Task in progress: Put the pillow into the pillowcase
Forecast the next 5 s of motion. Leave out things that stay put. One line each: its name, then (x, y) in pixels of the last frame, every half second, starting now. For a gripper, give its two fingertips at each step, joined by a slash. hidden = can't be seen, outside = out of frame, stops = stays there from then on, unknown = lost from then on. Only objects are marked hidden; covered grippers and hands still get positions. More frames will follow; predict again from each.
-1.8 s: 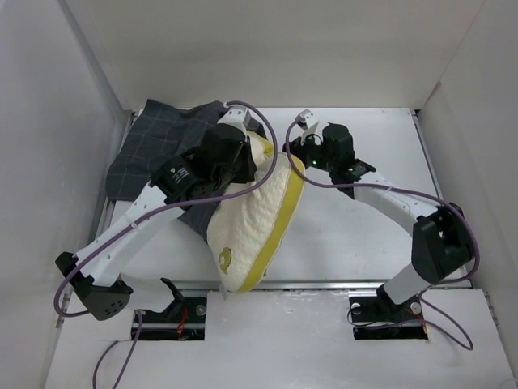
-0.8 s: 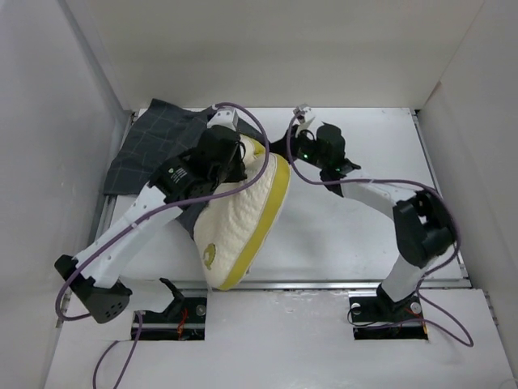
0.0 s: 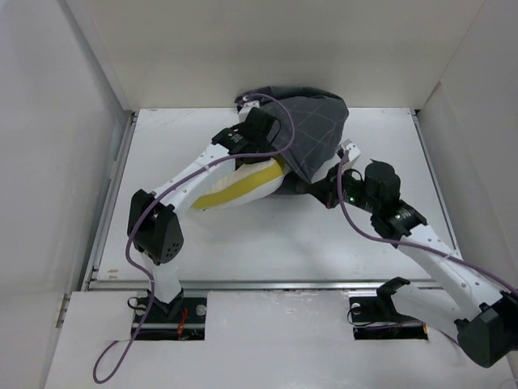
cream and yellow pillow: (254, 174) (258, 183) (262, 188) (266, 187) (276, 178) (280, 161) (273, 156) (287, 168) (296, 176) (297, 176) (298, 170)
dark grey checked pillowcase: (300, 135) (296, 142) (294, 146) (295, 145) (300, 142) (293, 133) (288, 134) (325, 155) (348, 169) stops
robot's left gripper: (257, 156)/(263, 154) (241, 201)/(271, 200) (210, 234)/(236, 219) (223, 214)/(242, 198) (240, 199)/(241, 198) (264, 159)/(266, 158) (255, 152)/(256, 151) (240, 178)/(260, 160) (211, 208)/(229, 189) (223, 163)/(244, 147) (249, 151)/(251, 150)
robot's right gripper: (305, 188)/(305, 188) (301, 204)/(314, 195) (269, 183)/(284, 167) (261, 177)/(271, 159) (268, 158)/(268, 158) (245, 149)/(245, 149) (250, 156)/(250, 156) (253, 162)/(255, 159) (260, 158)/(277, 146) (267, 128)/(288, 121) (276, 137)/(276, 137)

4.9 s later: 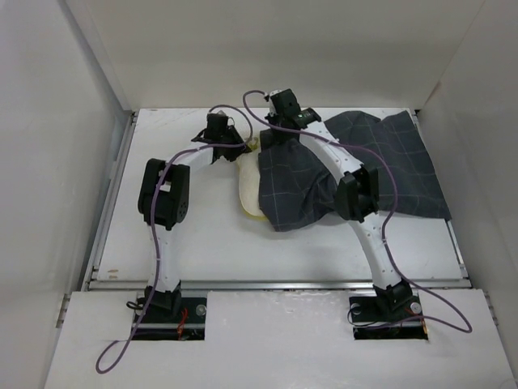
cream and yellow pillow: (297, 172) (303, 161) (306, 154) (288, 183) (289, 183) (290, 182) (276, 168) (275, 166) (280, 163) (301, 153) hidden
dark grey checked pillowcase: (349, 168) (338, 157) (337, 156) (328, 168) (315, 169) (313, 165) (305, 150) (304, 148) (308, 146) (328, 145) (360, 162)
robot's left gripper: (246, 154)/(250, 151) (259, 149)/(261, 148) (258, 124)/(267, 121) (226, 171)/(247, 158) (199, 176)/(224, 161) (229, 214)/(255, 212) (259, 232)/(285, 240) (231, 213)/(257, 213) (248, 204)/(259, 202) (277, 189)/(278, 189) (308, 157)/(309, 157)
robot's right gripper: (278, 138)/(278, 138) (252, 128)/(252, 128) (240, 121)/(240, 121) (222, 152)/(230, 149) (271, 117)/(294, 109) (304, 194)/(330, 191) (291, 165)/(316, 163) (293, 206)/(316, 196) (278, 216)/(289, 209) (278, 207)/(278, 207) (274, 194)/(275, 192)

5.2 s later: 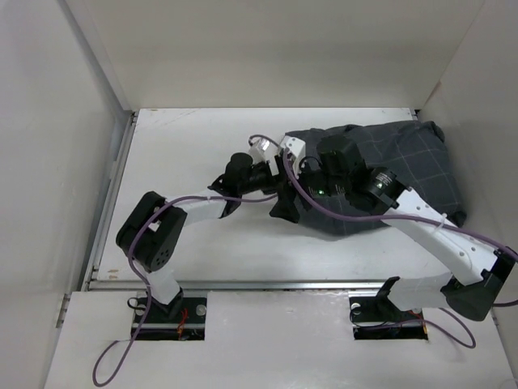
dark grey checked pillowcase: (376, 176) (371, 177) (371, 177) (350, 180) (348, 181) (349, 181) (353, 180) (293, 169) (268, 165) stops
robot's left gripper: (287, 183)/(304, 180) (244, 157)/(269, 151) (256, 162)/(262, 160) (264, 167)/(268, 166) (255, 173)/(261, 171) (230, 175)/(247, 167) (269, 179)/(273, 178) (211, 147)/(212, 146) (154, 141)/(177, 125) (164, 202)/(184, 183) (180, 189)/(181, 188)
robot's right gripper: (270, 211)/(281, 189) (309, 158)/(338, 154) (296, 143)/(304, 141) (259, 140)/(259, 140) (243, 145)/(251, 140) (273, 143)/(295, 136) (324, 160)/(352, 159) (342, 154)/(373, 156) (337, 155)/(366, 157) (322, 158)/(349, 160) (318, 175)/(344, 177)

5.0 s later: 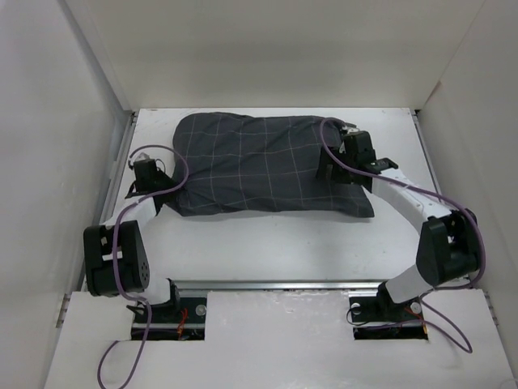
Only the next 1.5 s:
dark grey checked pillowcase: (268, 165) (270, 143) (274, 166) (275, 173)
robot's left gripper: (180, 188)/(181, 187) (179, 135)/(180, 134) (182, 204)/(192, 195) (133, 157)/(154, 133)
robot's right gripper: (318, 176)/(343, 178) (341, 126)/(341, 126) (344, 179)/(369, 185) (354, 131)/(382, 140)

